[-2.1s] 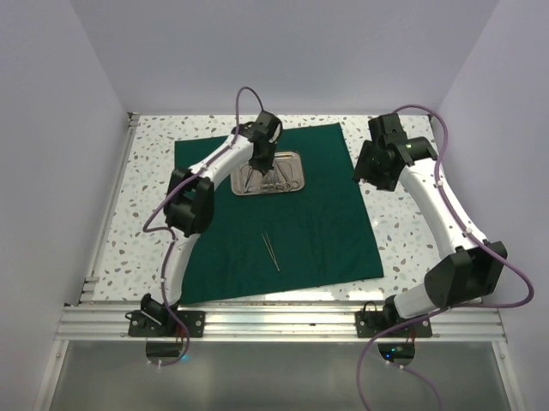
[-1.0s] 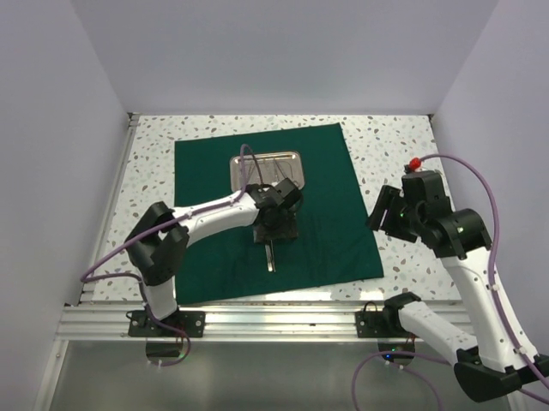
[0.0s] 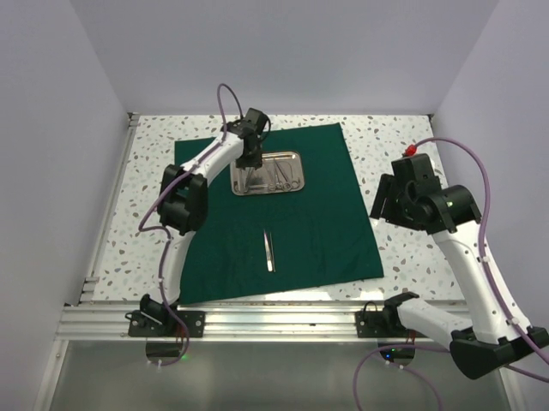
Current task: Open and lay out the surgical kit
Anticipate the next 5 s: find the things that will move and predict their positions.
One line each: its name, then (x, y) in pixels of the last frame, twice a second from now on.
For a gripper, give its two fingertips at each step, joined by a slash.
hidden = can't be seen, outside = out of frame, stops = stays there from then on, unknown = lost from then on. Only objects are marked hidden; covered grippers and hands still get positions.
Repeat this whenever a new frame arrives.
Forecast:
thin steel tweezers: (249, 176) (249, 176) (251, 180) (259, 198) (271, 223) (284, 251) (286, 255) stops
robot's left gripper: (246, 169)/(255, 169) (248, 173)/(255, 173) (251, 172)/(251, 172) (256, 190)/(256, 190) (279, 252)/(282, 252) (280, 223)/(309, 220) (243, 163)/(265, 162) (238, 171)/(250, 171) (234, 183)/(245, 184) (239, 188)/(244, 188) (238, 186)/(241, 186)
robot's right gripper: (375, 213)/(397, 219) (373, 211)/(395, 218) (372, 210)/(394, 217) (371, 210)/(393, 217) (367, 223)/(389, 228) (367, 225)/(389, 229) (369, 217)/(392, 221) (365, 211)/(388, 215) stops

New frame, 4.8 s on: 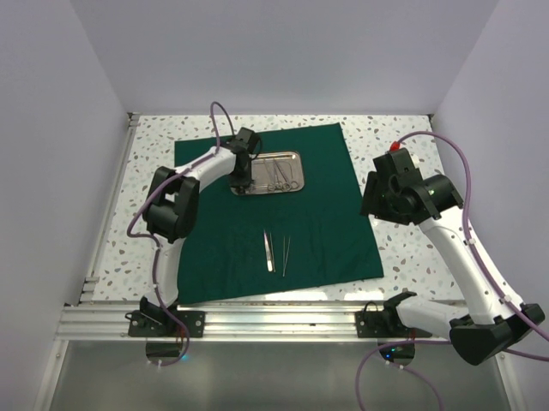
steel scalpel handle: (241, 175) (241, 175) (241, 175) (241, 175) (241, 175) (241, 175) (239, 174) (231, 185) (223, 221) (218, 251) (217, 255)
robot's left gripper: (240, 188)/(243, 188) (240, 174)/(242, 174) (236, 184)/(241, 184) (236, 180)/(245, 181) (234, 176)/(242, 176) (238, 176)/(239, 176) (238, 169)/(240, 169) (234, 177)/(236, 177) (228, 222)/(230, 222) (208, 254)/(223, 252) (230, 191)/(253, 190)
robot's right gripper: (365, 211)/(388, 216) (365, 212)/(388, 217) (366, 214)/(389, 219) (366, 214)/(389, 219) (365, 215)/(387, 219) (364, 215)/(387, 219) (364, 214)/(386, 219) (363, 215)/(386, 219) (359, 220)/(381, 223) (357, 227)/(378, 230) (361, 226)/(383, 229)

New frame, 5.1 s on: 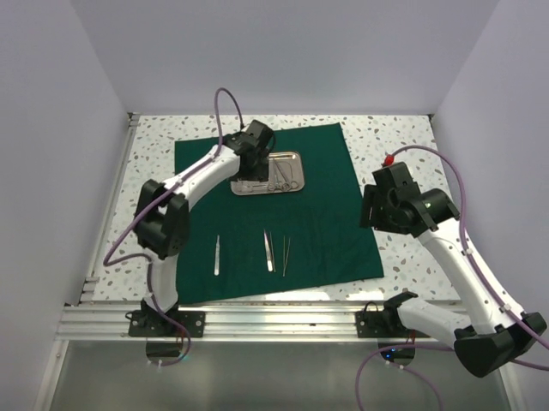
steel scalpel handle: (257, 187) (257, 187) (257, 187) (257, 187) (257, 187) (242, 187) (228, 243) (225, 257) stops
robot's left gripper: (238, 180)/(258, 180) (244, 181)/(260, 182) (243, 190)/(256, 191) (251, 187)/(255, 187) (251, 188)/(251, 188) (231, 188)/(231, 188) (218, 251)/(218, 251) (225, 221)/(239, 220) (239, 163)/(251, 163) (233, 159)/(243, 158) (239, 164)/(245, 163)
robot's right gripper: (363, 222)/(386, 226) (374, 221)/(398, 225) (375, 221)/(399, 225) (375, 221)/(400, 225) (374, 221)/(399, 225) (370, 223)/(394, 227) (366, 231)/(390, 234) (365, 232)/(389, 235) (371, 225)/(395, 228) stops

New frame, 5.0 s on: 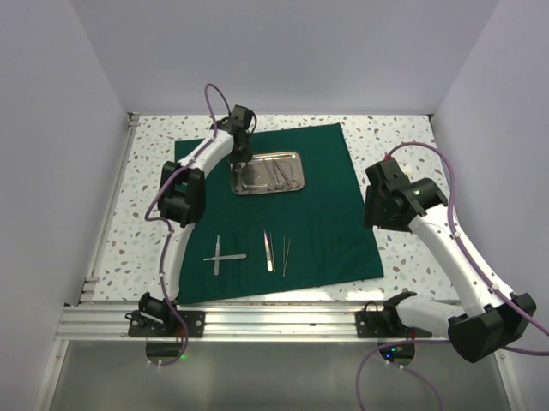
long steel scalpel handle: (239, 175) (239, 175) (231, 174) (229, 244) (228, 259) stops
steel surgical scissors: (284, 176) (284, 176) (284, 176) (284, 176) (284, 176) (284, 176) (284, 176) (284, 176) (287, 175) (296, 178) (334, 220)
robot's left gripper: (239, 164)/(245, 163) (240, 163)/(240, 163) (236, 162)/(236, 162) (233, 225)/(233, 225) (221, 240)/(236, 238) (219, 221)/(240, 218) (206, 216)/(226, 214) (202, 224)/(221, 222) (201, 225)/(220, 223) (204, 222)/(221, 220) (220, 193)/(236, 192)
robot's right gripper: (373, 225)/(397, 227) (373, 225)/(398, 227) (368, 221)/(392, 224) (347, 194)/(369, 197) (318, 176)/(339, 179) (282, 163)/(298, 164) (275, 176)/(290, 176) (284, 176)/(293, 176) (290, 176)/(290, 176) (293, 170)/(293, 170) (336, 230)/(336, 230)

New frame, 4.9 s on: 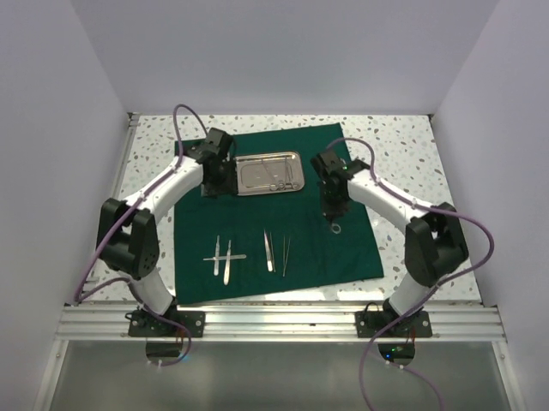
steel surgical scissors: (333, 215) (338, 252) stops
robot's left gripper: (217, 197)/(233, 195) (228, 182)/(243, 181) (217, 204)/(232, 203) (212, 216)/(227, 214) (210, 221)/(225, 220) (211, 222)/(226, 221) (214, 216)/(228, 215) (216, 206)/(230, 205) (208, 220)/(223, 219) stops
robot's right gripper: (330, 218)/(330, 218) (329, 245)/(351, 245) (295, 173)/(314, 173) (279, 170)/(293, 170) (283, 163)/(290, 163) (290, 162)/(290, 162) (292, 145)/(292, 145) (284, 144)/(303, 146) (282, 171)/(300, 171) (285, 180)/(294, 179) (284, 186)/(289, 186)

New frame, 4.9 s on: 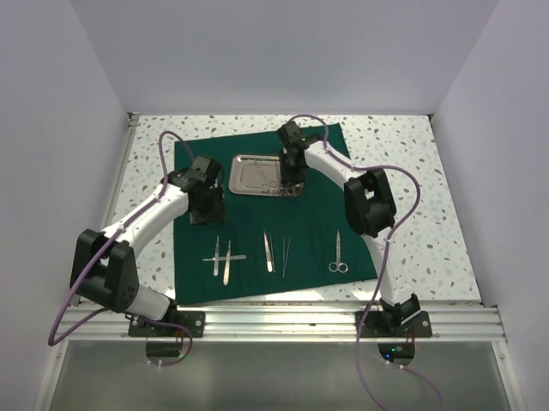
ring-handled steel forceps: (264, 177) (264, 177) (264, 177) (264, 177) (264, 177) (264, 177) (264, 177) (257, 177) (250, 176) stops
ring-handled steel forceps: (285, 178) (284, 179) (284, 180) (284, 180) (282, 182) (281, 183) (281, 184) (280, 186) stops
robot's right gripper: (284, 186)/(290, 186) (278, 165)/(278, 165) (279, 185)/(298, 183) (286, 194)/(304, 190) (281, 181)/(298, 178) (286, 191)/(297, 189) (285, 193)/(296, 190) (289, 191)/(293, 190) stops

